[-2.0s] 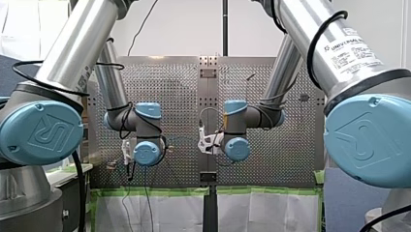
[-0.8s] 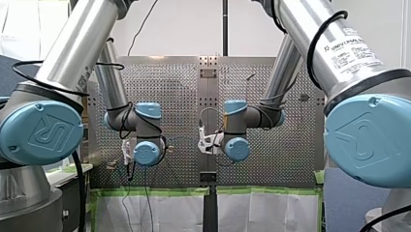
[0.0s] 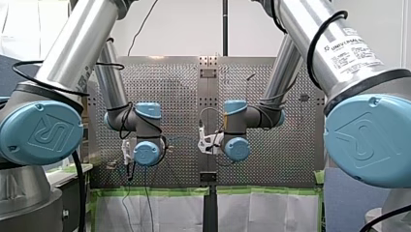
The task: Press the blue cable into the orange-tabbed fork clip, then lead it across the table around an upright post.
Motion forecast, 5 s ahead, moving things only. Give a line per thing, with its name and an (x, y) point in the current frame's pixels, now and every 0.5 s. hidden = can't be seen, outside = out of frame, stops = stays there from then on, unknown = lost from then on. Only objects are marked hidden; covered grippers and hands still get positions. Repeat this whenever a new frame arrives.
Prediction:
blue cable: (151, 168) (151, 168) (151, 168) (151, 168) (151, 168) (151, 170) (149, 176) (148, 181) (147, 183) (146, 181) (145, 179)
robot's left gripper: (161, 142) (161, 142) (161, 142) (161, 142) (161, 142) (162, 142) (161, 144) (159, 159) (159, 164) (157, 153) (152, 155)
robot's right gripper: (220, 137) (220, 137) (220, 137) (220, 137) (220, 137) (222, 145) (223, 156) (223, 156) (226, 145) (220, 136) (215, 143)

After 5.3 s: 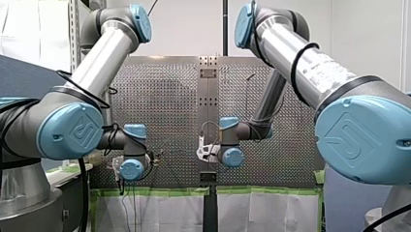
robot's left gripper: (150, 156) (146, 165) (147, 167) (144, 167) (145, 170) (146, 164) (148, 161) (148, 162) (147, 164) (148, 162) (149, 160)
robot's right gripper: (214, 149) (212, 159) (213, 175) (213, 173) (215, 169) (217, 163) (217, 162) (220, 161) (223, 160) stops

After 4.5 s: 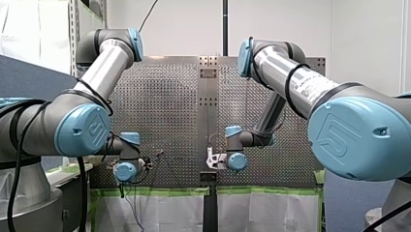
blue cable: (146, 176) (148, 175) (149, 174) (150, 172) (150, 171) (151, 171) (151, 172) (153, 171) stops
robot's left gripper: (148, 162) (149, 160) (149, 160) (150, 154) (148, 153) (145, 153) (143, 157) (147, 166) (147, 169) (152, 156) (153, 157)
robot's right gripper: (223, 159) (225, 159) (229, 157) (228, 154) (234, 152) stops

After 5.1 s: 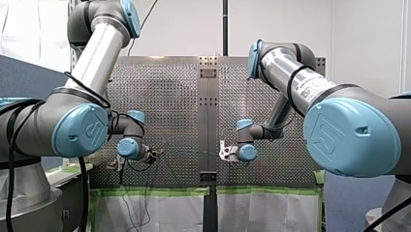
robot's left gripper: (154, 157) (155, 158) (164, 155) (171, 154) (172, 151) (172, 153) (171, 151) (172, 154) (170, 154) (172, 153) (173, 143)

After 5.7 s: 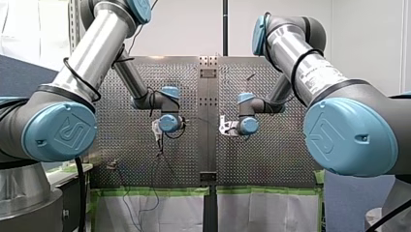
blue cable: (160, 160) (161, 156) (162, 153) (163, 150) (164, 147) (166, 144) (168, 141) (169, 139) (170, 138) (177, 141) (183, 144)
robot's left gripper: (182, 123) (184, 120) (186, 120) (188, 115) (189, 104) (193, 100) (197, 96) (203, 90) (206, 90) (211, 83) (211, 82)
robot's right gripper: (234, 131) (233, 112) (232, 103) (231, 88) (230, 77) (233, 66) (238, 65) (243, 66) (246, 66) (250, 66) (255, 61)

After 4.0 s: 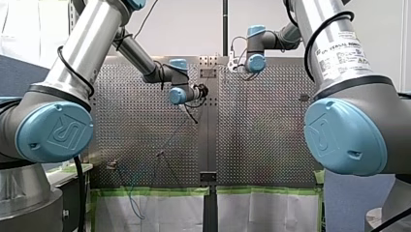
blue cable: (170, 138) (177, 141) (183, 144) stops
robot's left gripper: (206, 90) (211, 83) (211, 82) (209, 82) (207, 82) (206, 83) (206, 85) (207, 88) (205, 90) (200, 95) (198, 100)
robot's right gripper: (246, 66) (250, 66) (255, 61) (263, 65) (266, 71) (264, 80) (261, 91) (260, 93) (260, 98) stops

